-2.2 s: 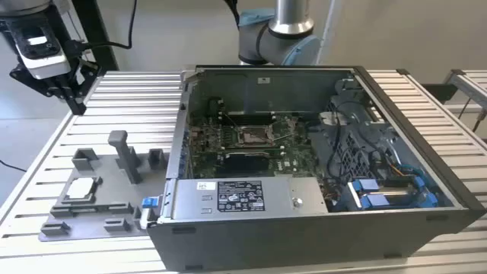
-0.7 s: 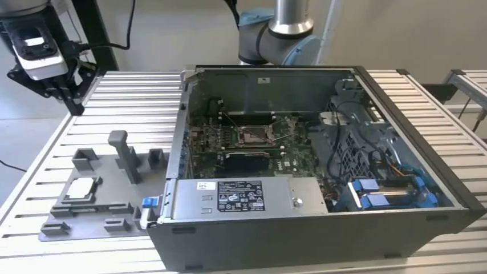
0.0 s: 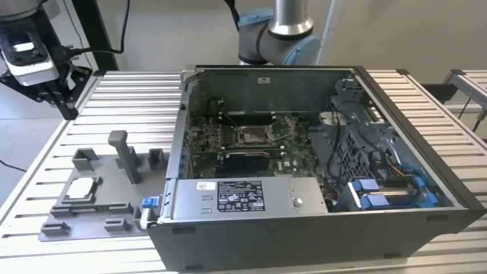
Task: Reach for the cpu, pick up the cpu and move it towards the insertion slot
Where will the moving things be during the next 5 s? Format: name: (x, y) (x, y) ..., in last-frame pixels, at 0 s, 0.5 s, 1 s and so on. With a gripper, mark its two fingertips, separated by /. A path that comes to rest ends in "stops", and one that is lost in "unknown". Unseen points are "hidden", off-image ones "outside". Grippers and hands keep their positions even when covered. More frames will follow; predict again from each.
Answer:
gripper: (72, 113)/(72, 113) (67, 117)/(67, 117) (64, 121)/(64, 121) (62, 126)/(62, 126) (58, 129)/(58, 129) (58, 129)/(58, 129) (81, 124)/(27, 124) stops

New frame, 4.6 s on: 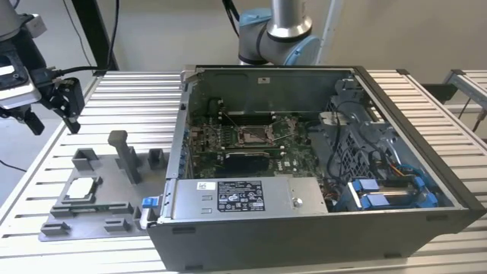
gripper: (81, 124)/(28, 125) (83, 127)/(29, 128) (84, 130)/(31, 131) (85, 132)/(32, 133) (86, 135)/(34, 135) (87, 137)/(36, 138) (88, 141)/(37, 141) (89, 143)/(39, 144) (90, 146)/(40, 147) (90, 149)/(41, 150) (91, 152)/(42, 152)

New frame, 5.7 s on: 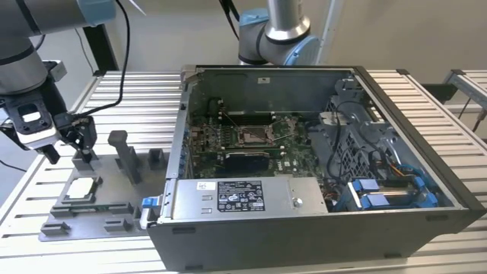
gripper: (92, 154)/(44, 155) (93, 156)/(45, 156) (93, 158)/(45, 159) (92, 161)/(45, 161) (93, 163)/(45, 164) (93, 166)/(46, 167) (93, 169)/(46, 170) (93, 171)/(46, 172) (93, 173)/(46, 174) stops

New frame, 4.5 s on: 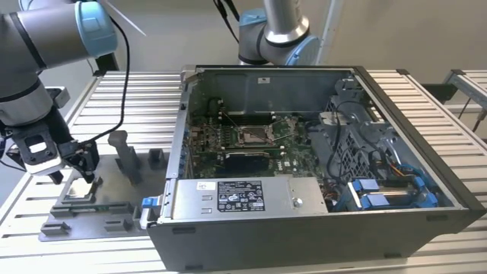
gripper: (93, 174)/(47, 175) (94, 175)/(48, 176) (94, 176)/(48, 177) (94, 177)/(49, 179) (95, 178)/(50, 180) (96, 179)/(51, 181) (96, 180)/(51, 183) (97, 181)/(52, 183) (97, 181)/(52, 183) (77, 185)/(77, 185) (77, 185)/(77, 185)

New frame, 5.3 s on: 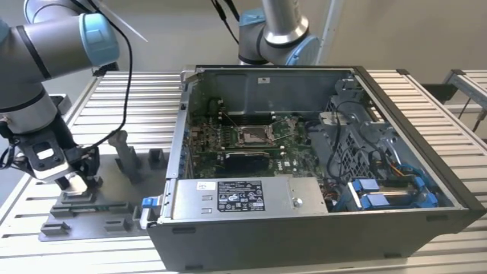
square silver CPU: (78, 184) (76, 182) (73, 179) (71, 177) (69, 174) (67, 172) (66, 170) stops
gripper: (75, 183)/(75, 183) (73, 180)/(73, 180) (72, 177)/(72, 177) (70, 175)/(70, 175) (69, 173)/(69, 173) (68, 171)/(68, 171) (67, 170)/(67, 170) stops

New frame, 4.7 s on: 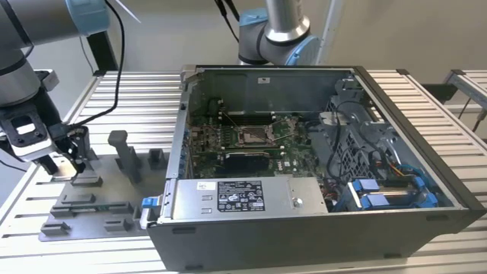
square silver CPU: (65, 168) (64, 168) (63, 166) (62, 163) (59, 161) (57, 158) (56, 156) (53, 153) (51, 150) (48, 147) (46, 145)
gripper: (65, 168)/(65, 168) (65, 167)/(65, 167) (64, 166)/(64, 166) (62, 163)/(62, 163) (60, 161)/(60, 161) (58, 158)/(58, 158) (57, 155)/(57, 155) (55, 152)/(55, 152) (53, 149)/(53, 149) (51, 147)/(51, 147) (49, 143)/(49, 143)

